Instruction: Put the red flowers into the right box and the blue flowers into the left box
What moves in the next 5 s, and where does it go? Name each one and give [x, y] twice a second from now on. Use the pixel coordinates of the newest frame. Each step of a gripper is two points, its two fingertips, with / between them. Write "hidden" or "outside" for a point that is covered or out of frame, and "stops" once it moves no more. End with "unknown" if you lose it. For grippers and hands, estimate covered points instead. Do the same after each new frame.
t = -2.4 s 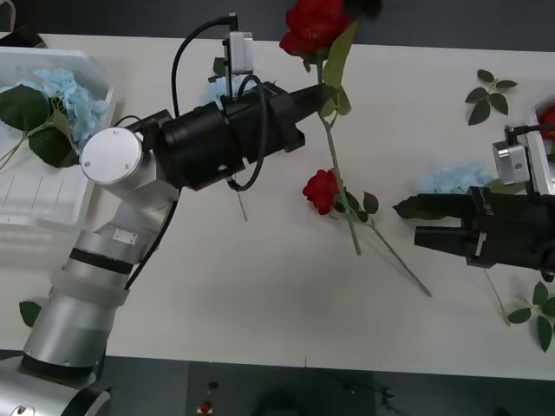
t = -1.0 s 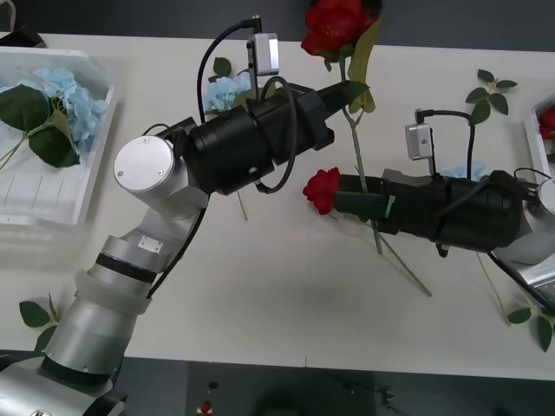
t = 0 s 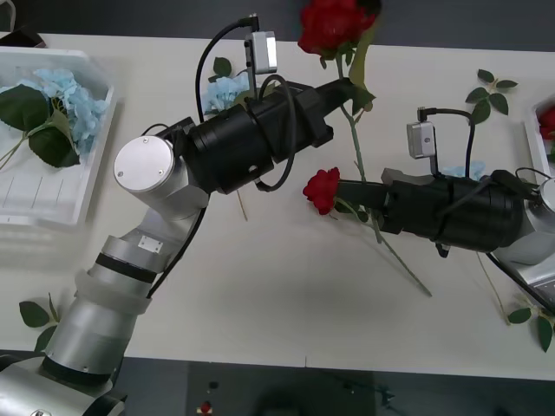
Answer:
red rose: [346, 94] [381, 85] [461, 83] hidden hidden hidden hidden hidden hidden hidden hidden
blue hydrangea: [240, 128] [240, 128] [240, 128] [240, 128] [241, 129] [250, 133] [258, 139] [237, 157] [217, 174] [205, 184] [198, 174]
blue hydrangea: [465, 220] [465, 220] [465, 220] [465, 220] [465, 220] [465, 220] [465, 220] [465, 220] [465, 220] [461, 220] [452, 213]
robot's left gripper: [353, 82]/[352, 82] [326, 86]/[304, 82] [219, 156]/[205, 144] [230, 155]/[205, 145] [265, 165]/[234, 156] [254, 179]/[244, 176] [242, 182]/[242, 181] [194, 220]/[184, 215] [214, 191]/[176, 178] [205, 194]/[183, 187] [200, 190]/[200, 190]
robot's right gripper: [335, 186]/[335, 186] [338, 179]/[338, 179] [443, 143]/[443, 143] outside outside outside [544, 162]/outside [480, 210]/[508, 195] [459, 239]/[491, 219] [438, 235]/[456, 226] [440, 228]/[440, 228]

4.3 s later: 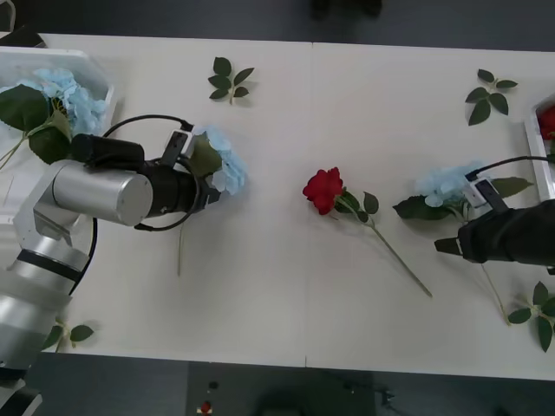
blue hydrangea: [205, 184] [206, 185] [173, 139] [22, 82] [12, 117] [26, 151] stops
blue hydrangea: [465, 220] [455, 221] [446, 189] [429, 126] [365, 86] [304, 76] [281, 81] [280, 79] [280, 78] [282, 74] [259, 64]
robot's left gripper: [216, 194]/[180, 182] [200, 192]/[198, 191] [171, 150]/[171, 150] [10, 87]/[10, 87] outside [67, 132]/[15, 127] [156, 200]/[146, 185] [256, 229]/[246, 193] [352, 215]/[331, 191] [352, 194]/[350, 192] [348, 187]/[348, 187]
robot's right gripper: [438, 243]/[466, 227] [446, 231]/[447, 230] [430, 197]/[430, 197] [409, 140]/[409, 140] [349, 114]/[349, 113] [286, 107]/[287, 107] [271, 109]/[271, 109] [271, 106]/[271, 106] [271, 105]/[271, 105] [271, 102]/[272, 102] [267, 104]/[275, 96]

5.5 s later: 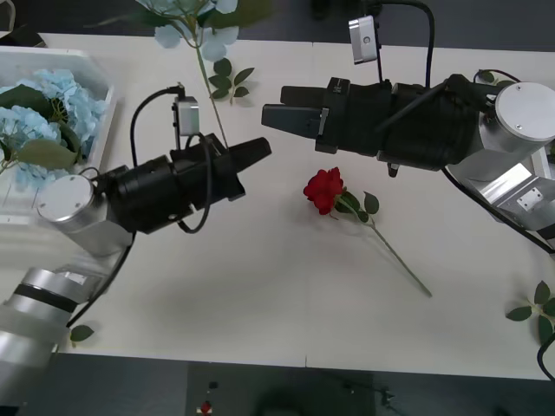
blue hydrangea: [199, 45] [59, 33] hidden hidden [20, 99] [10, 97] stops
red rose: [356, 217] [356, 217] [356, 217] [356, 217] [357, 217] [357, 219] [375, 192] [517, 149] hidden hidden hidden
robot's left gripper: [267, 143]/[267, 143] [125, 104]/[124, 104] [11, 112]/[10, 112] outside outside [65, 122]/[26, 115] [141, 147]/[117, 124] [155, 194]/[153, 159] [201, 194]/[198, 160] [234, 203]/[228, 168] [234, 202]/[227, 167]
robot's right gripper: [263, 109]/[279, 92] [318, 174]/[337, 155] [386, 229]/[408, 200] [368, 244]/[393, 215] [352, 229]/[368, 212] [360, 220]/[360, 220] [376, 196]/[376, 195] [519, 153]/[519, 153] outside outside outside

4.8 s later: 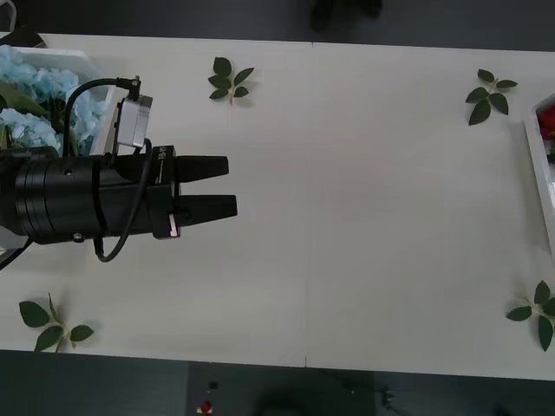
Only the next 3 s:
robot's right gripper: outside outside outside [519, 125]/[531, 125] [499, 186]/[477, 164] [490, 232]/[458, 196] [452, 255]/[424, 212]

